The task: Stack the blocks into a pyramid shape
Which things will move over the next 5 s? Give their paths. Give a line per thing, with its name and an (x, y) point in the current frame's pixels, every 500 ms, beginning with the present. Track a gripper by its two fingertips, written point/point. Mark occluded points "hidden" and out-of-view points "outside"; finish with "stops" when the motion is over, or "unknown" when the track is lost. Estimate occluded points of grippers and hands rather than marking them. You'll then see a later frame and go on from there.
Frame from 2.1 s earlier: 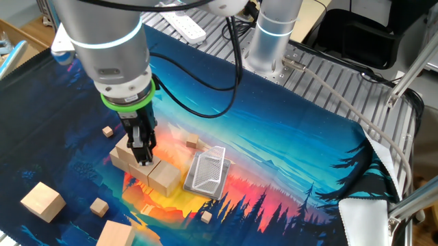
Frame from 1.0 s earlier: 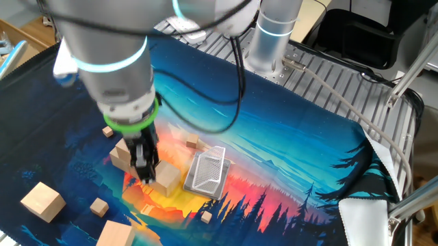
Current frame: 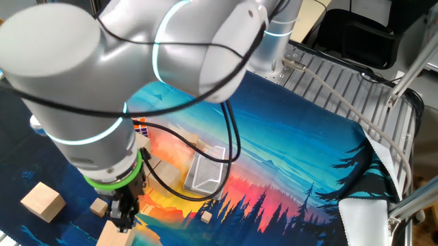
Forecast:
gripper: (133, 221)/(141, 195) (134, 222)/(143, 196) (133, 229)/(142, 203) (133, 228)/(142, 202) (130, 235)/(144, 192) (130, 234)/(143, 198) (129, 235)/(146, 191) (126, 239)/(145, 195) outside/(139, 204) outside/(134, 211) outside/(134, 211)

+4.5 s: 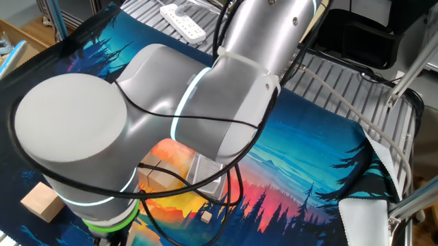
large wooden cube: (116, 240) (116, 240) (116, 240) (116, 240) (116, 240) (116, 240) (116, 240) (116, 239) (117, 238) (120, 236) (140, 222)
gripper: outside/(133, 211) outside/(135, 211) outside/(130, 213) outside/(131, 212) outside/(128, 213) outside/(130, 214) outside/(128, 218) outside/(128, 218) outside/(126, 223) outside/(127, 222) (139, 232)/(150, 207)

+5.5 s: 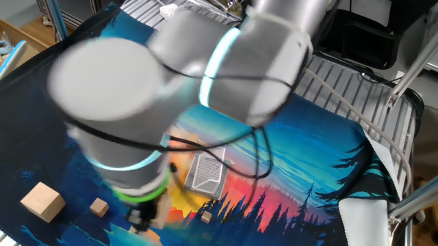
large wooden cube: (153, 212) (156, 209) (156, 208) (153, 204) (151, 202) (151, 201) (151, 201) (151, 203) (143, 193) (142, 186) (141, 179)
gripper: (148, 221)/(158, 197) (153, 217)/(162, 192) (152, 217)/(162, 191) (151, 213)/(159, 187) (150, 215)/(155, 189) (152, 212)/(157, 187) (150, 214)/(157, 189) (147, 215)/(157, 189) (135, 205)/(145, 180) (123, 204)/(135, 179) (136, 187)/(148, 165)

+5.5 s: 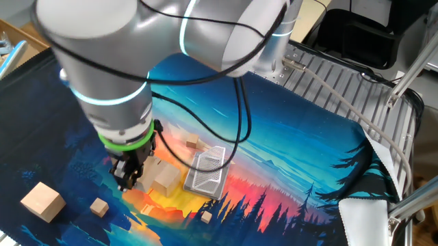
large wooden cube: (140, 172) (144, 169) (148, 164) (151, 160) (150, 158) (149, 158) (151, 157) (152, 158) stops
gripper: (134, 183)/(146, 162) (141, 177)/(153, 156) (144, 173)/(156, 153) (147, 170)/(159, 151) (145, 167)/(157, 149) (145, 168)/(158, 150) (149, 166)/(161, 149) stops

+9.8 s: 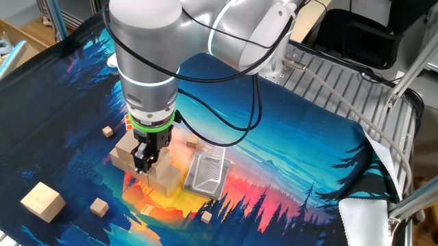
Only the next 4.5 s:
gripper: (148, 169)/(161, 152) (148, 169)/(161, 152) (143, 172)/(163, 146) (142, 172)/(165, 142) (141, 172)/(162, 139) (131, 173)/(148, 145) (119, 178)/(135, 149) (102, 183)/(117, 153) (92, 186)/(105, 155) (89, 188)/(100, 157)

